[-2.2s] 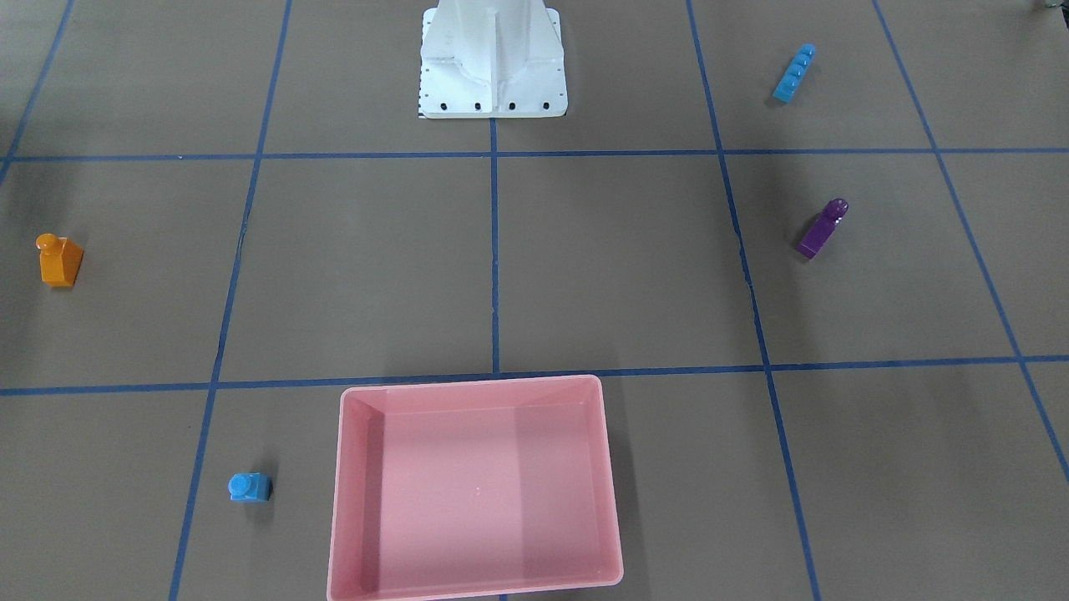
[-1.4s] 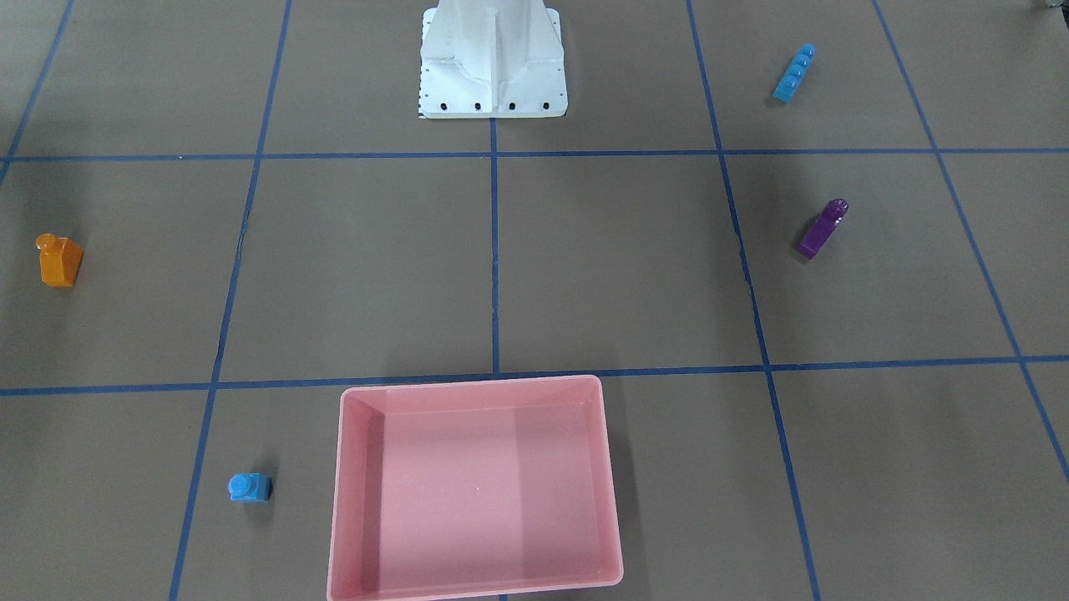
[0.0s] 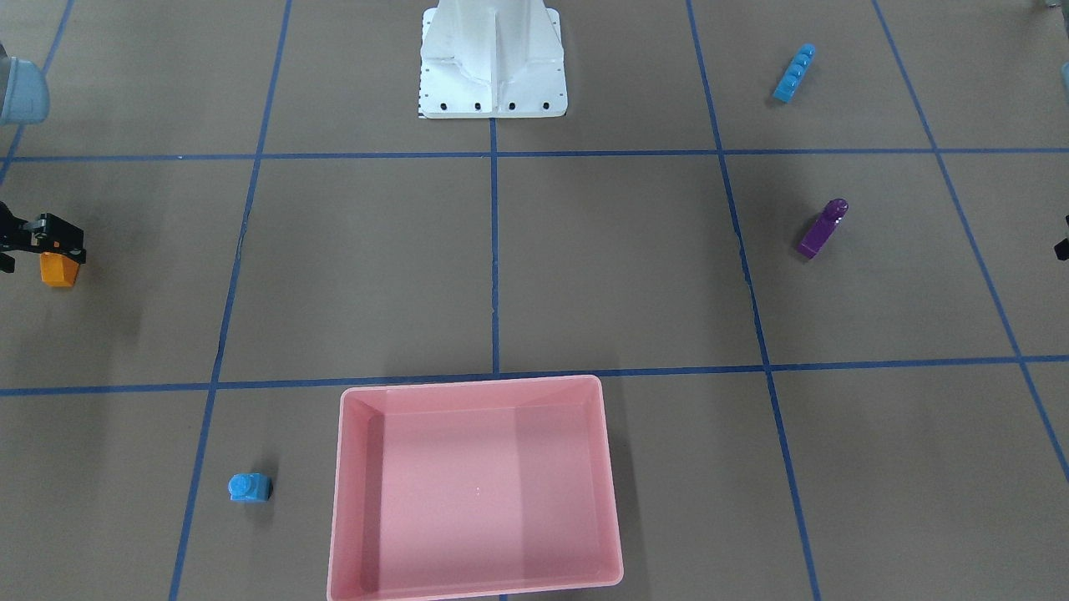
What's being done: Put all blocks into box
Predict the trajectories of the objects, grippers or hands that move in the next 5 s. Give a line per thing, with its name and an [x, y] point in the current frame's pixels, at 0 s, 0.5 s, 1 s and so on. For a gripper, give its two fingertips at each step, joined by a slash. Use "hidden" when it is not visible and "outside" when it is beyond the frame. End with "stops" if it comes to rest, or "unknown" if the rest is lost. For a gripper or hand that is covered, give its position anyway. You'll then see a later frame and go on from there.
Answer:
orange block: [60, 262] [60, 262] [59, 262] [39, 262] [29, 266] [80, 293] [139, 315] [230, 318] [287, 367] [339, 424] [386, 463]
purple block: [822, 229] [822, 229] [822, 229] [822, 229] [822, 229] [822, 229] [822, 229] [822, 229] [816, 216] [809, 201] [772, 216]
robot's left gripper: outside/[1064, 256] outside/[1059, 258] outside/[1061, 265] [1061, 291]/[994, 278] [942, 262]/[881, 252] [863, 235]/[808, 219] [844, 230]/[791, 213] [849, 234]/[797, 216] [843, 237]/[801, 223] [823, 224]/[804, 217] [797, 199]/[775, 192]
robot's right gripper: [86, 259]/[21, 268] [88, 260]/[25, 267] [94, 256]/[43, 261] [74, 253]/[51, 256] [49, 255]/[24, 257] [77, 281]/[51, 282] [177, 303]/[151, 298] [260, 304]/[234, 297] [312, 340]/[285, 333] [367, 405]/[338, 399] [408, 457]/[381, 456]

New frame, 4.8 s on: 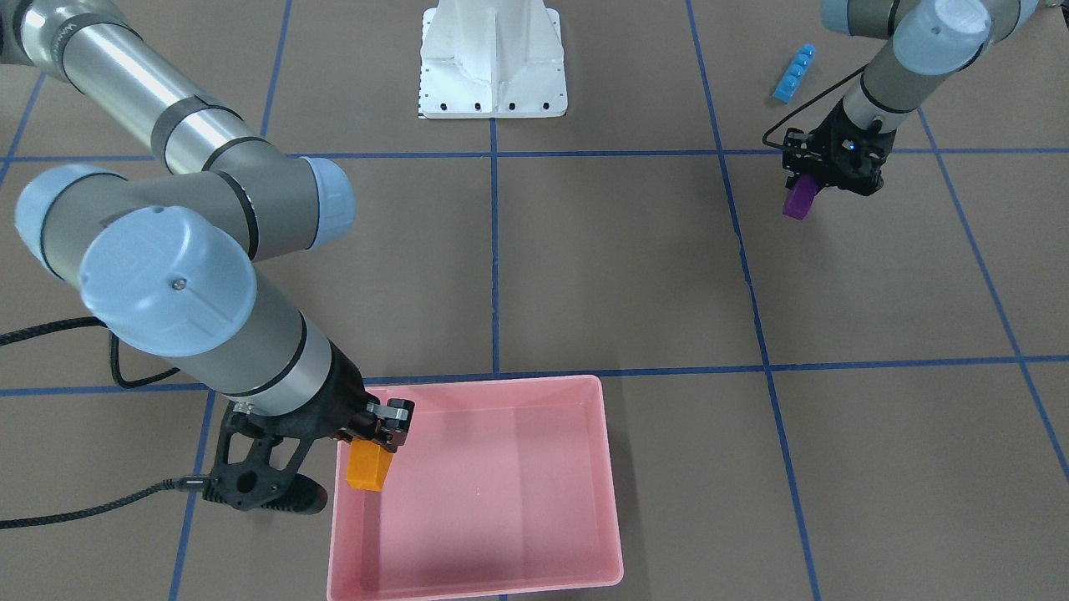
orange block: [371, 459] [412, 470] [449, 481] [449, 481] [449, 481] [449, 481] [442, 488] [433, 498] stops
purple block: [805, 192] [716, 255] [629, 319] [580, 389] [531, 459] [505, 486] [505, 483] stops
small blue block: hidden hidden [249, 487] [249, 487] [249, 487] [249, 487] [242, 490] [234, 494] [264, 499] [322, 505] [378, 512]
robot's left gripper: [810, 196]/[789, 188] [752, 228]/[726, 222] [631, 321]/[601, 317] [555, 443]/[522, 440] [528, 477]/[497, 475] [515, 479]/[486, 478] [513, 478]/[484, 477] [533, 476]/[458, 473] [563, 459]/[478, 460] [710, 356]/[627, 351] [864, 220]/[792, 207]
robot's right gripper: [394, 443]/[366, 440] [425, 468]/[396, 468] [384, 464]/[304, 463] [257, 463]/[168, 476] [222, 472]/[143, 488] [270, 475]/[196, 488] [276, 479]/[208, 490] [259, 486]/[232, 489] [218, 505]/[188, 510] [288, 494]/[256, 497] [403, 508]/[371, 511]

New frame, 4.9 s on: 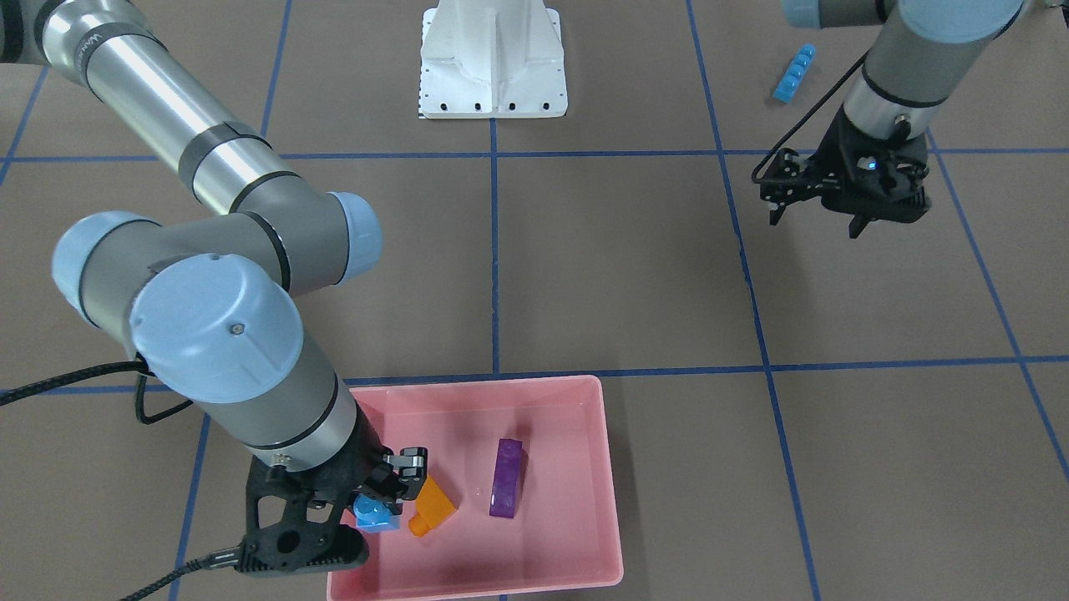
small blue block: [374, 511] [417, 520] [443, 546] stops
robot's left gripper: [854, 230]/[781, 218] [893, 153]/[828, 141] [852, 113]/[797, 103] [823, 89]/[772, 79] [835, 75]/[785, 64] [826, 74]/[779, 63] [821, 72]/[774, 60] [818, 73]/[772, 62] [813, 74]/[768, 63] [814, 77]/[773, 67] [803, 78]/[782, 73]
robot's right gripper: [396, 505]/[365, 508] [429, 516]/[398, 519] [450, 513]/[375, 517] [454, 505]/[373, 509] [448, 476]/[366, 476] [379, 380]/[294, 377] [236, 283]/[146, 286] [100, 242]/[2, 250] [4, 219]/outside outside outside

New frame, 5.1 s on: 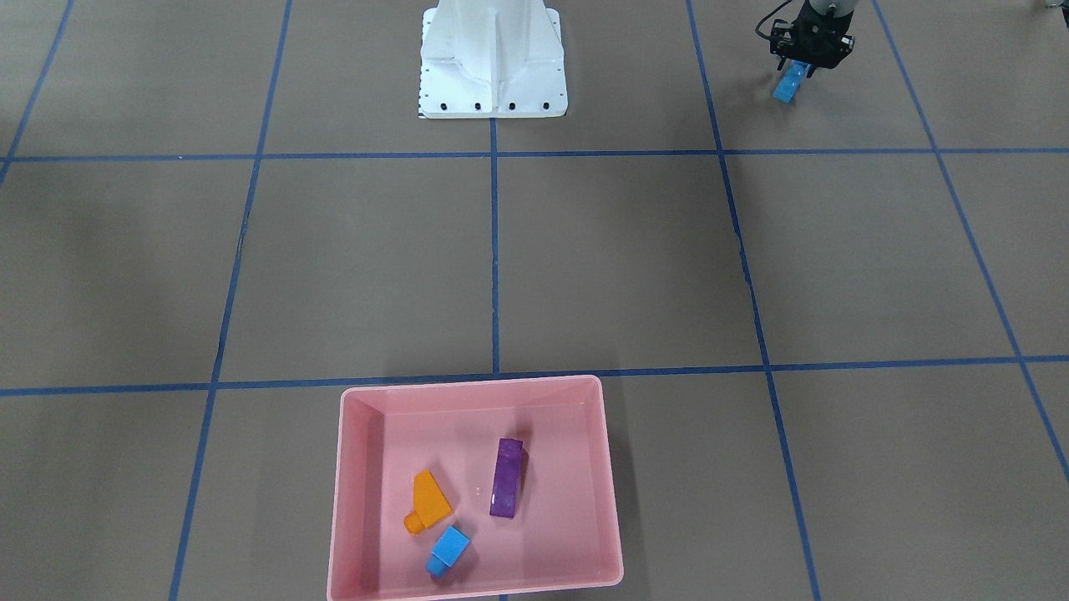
long blue block: [793, 73] [794, 55] [792, 51] [783, 76] [766, 111] [750, 143] [734, 167] [719, 192] [658, 277] [589, 374] [534, 444]
robot's left gripper: [800, 77]/[783, 73] [803, 59]/[786, 54] [799, 49]/[781, 43] [788, 91]/[770, 84] [775, 128]/[755, 122] [762, 137]/[741, 130] [763, 141]/[742, 134] [733, 186]/[710, 180] [662, 265]/[636, 260] [601, 358]/[573, 355] [531, 453]/[500, 454]

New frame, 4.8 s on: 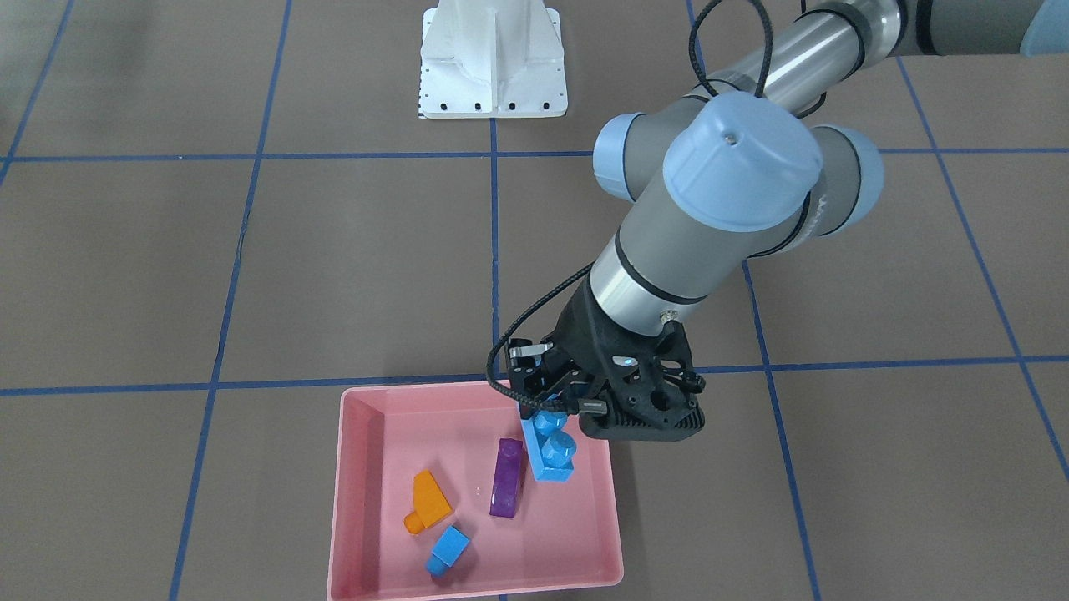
orange block: [429, 502] [424, 505] [419, 508] [416, 509] [416, 509] [416, 509] [416, 509] [414, 509] [410, 508] stops
small blue block: [448, 551] [440, 554] [431, 558] stops
long blue block: [546, 434] [514, 460] [481, 487] [466, 499] [466, 499] [466, 499] [466, 499] [467, 499] stops
green block: hidden hidden hidden hidden hidden [2, 237] [143, 322] [269, 403] [313, 441] [356, 479] [382, 502]
robot's left gripper: [557, 417]/[526, 415] [504, 481]/[473, 483] [496, 460]/[418, 460] [492, 452]/[413, 452] [527, 427]/[450, 426] [699, 434]/[629, 433] [950, 402]/[869, 394] outside/[1008, 303] outside/[1057, 277] outside outside
robot's right gripper: outside outside outside outside outside outside [164, 320]/[129, 322] [307, 436]/[272, 439] [396, 485]/[363, 491] [435, 478]/[389, 486] [428, 461]/[334, 482]

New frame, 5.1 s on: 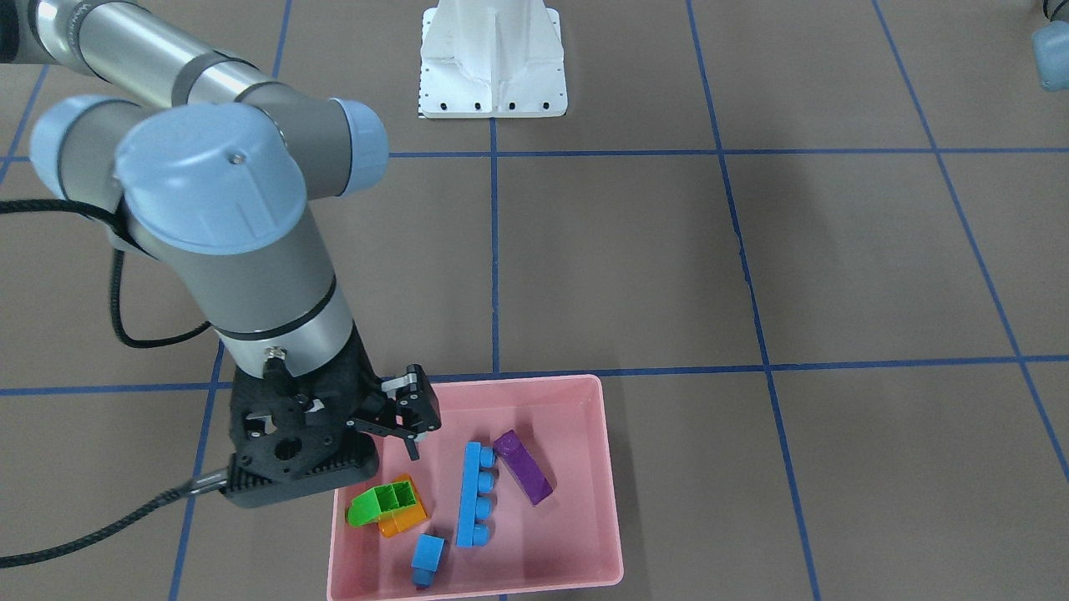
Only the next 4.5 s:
robot's right gripper: [409, 453]/[312, 475] [150, 370]/[40, 402] outside outside outside outside outside outside outside outside

